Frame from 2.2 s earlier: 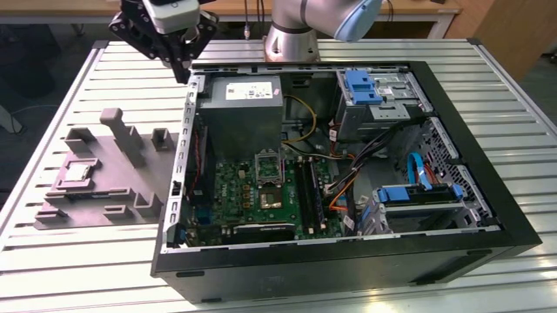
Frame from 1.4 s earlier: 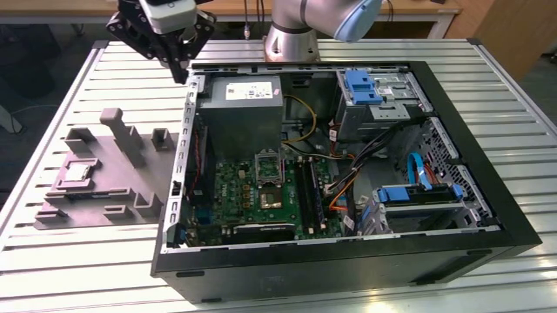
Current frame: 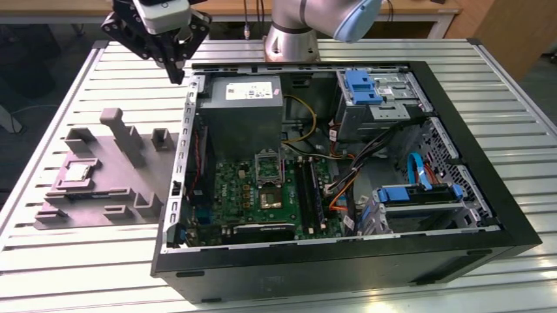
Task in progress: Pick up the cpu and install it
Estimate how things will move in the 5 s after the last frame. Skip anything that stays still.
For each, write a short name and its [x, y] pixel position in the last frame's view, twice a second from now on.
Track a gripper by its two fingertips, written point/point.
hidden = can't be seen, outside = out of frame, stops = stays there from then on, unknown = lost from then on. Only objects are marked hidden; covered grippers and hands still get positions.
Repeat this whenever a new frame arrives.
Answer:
gripper: [179, 85]/[178, 85] [177, 85]/[176, 85] [175, 85]/[175, 85] [174, 85]/[173, 85] [172, 85]/[171, 86] [170, 86]/[170, 86] [168, 86]/[168, 86] [166, 86]/[166, 86] [164, 86]/[164, 86] stops

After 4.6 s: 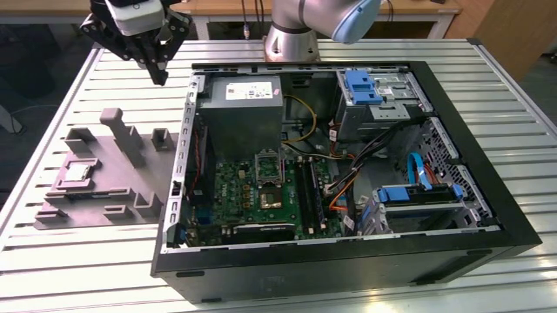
gripper: [162, 87]/[161, 87] [160, 87]/[160, 87] [158, 87]/[158, 87] [156, 87]/[156, 87] [154, 87]/[154, 87] [153, 88]/[152, 88] [150, 88]/[150, 88] [148, 88]/[148, 88] [146, 88]/[146, 88] stops

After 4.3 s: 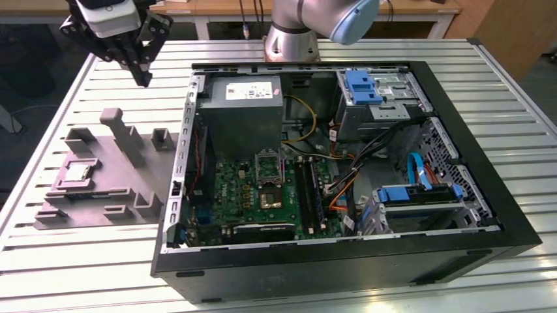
gripper: [145, 88]/[145, 88] [143, 89]/[143, 89] [142, 89]/[141, 89] [140, 89]/[140, 89] [138, 89]/[138, 89] [137, 90]/[137, 90] stops

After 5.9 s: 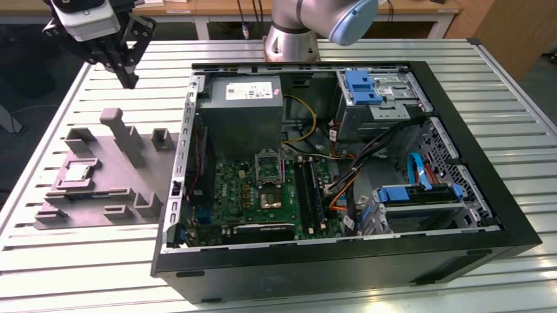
gripper: [132, 91]/[131, 91] [130, 91]/[130, 91] [128, 92]/[128, 92] [127, 92]/[127, 92] [126, 92]/[126, 92] [125, 92]/[124, 92] [123, 92]/[122, 92] [120, 93]/[120, 93] [118, 93]/[117, 93] [115, 93]/[114, 93] [112, 94]/[111, 94]

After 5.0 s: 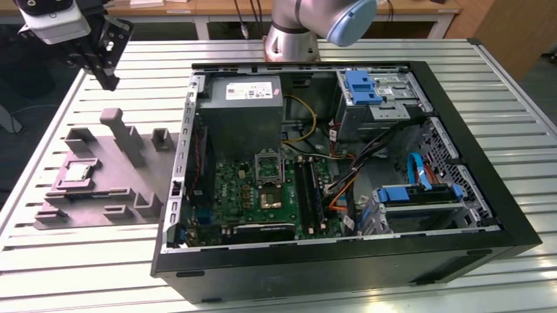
gripper: [112, 94]/[111, 94] [109, 94]/[108, 94] [106, 94]/[106, 94] [104, 95]/[103, 95] [100, 95]/[100, 95] [97, 95]/[96, 95] [94, 95]/[94, 95] [91, 96]/[91, 96] [89, 96]/[89, 96] [86, 96]/[86, 96] [83, 97]/[83, 97]

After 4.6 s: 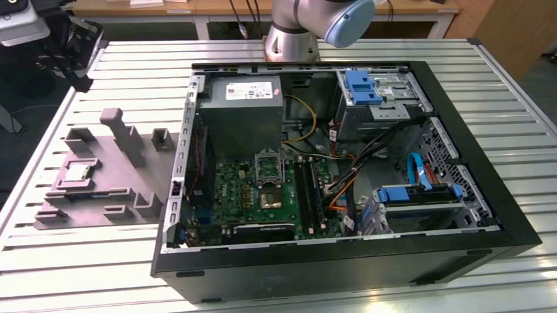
gripper: [85, 96]/[85, 96] [83, 97]/[82, 97] [79, 97]/[79, 97] [76, 97]/[76, 97] [73, 97]/[72, 97] [69, 98]/[69, 98] [66, 98]/[66, 98] [63, 98]/[63, 98] [60, 99]/[59, 99] [55, 99]/[54, 99] [48, 100]/[47, 100]

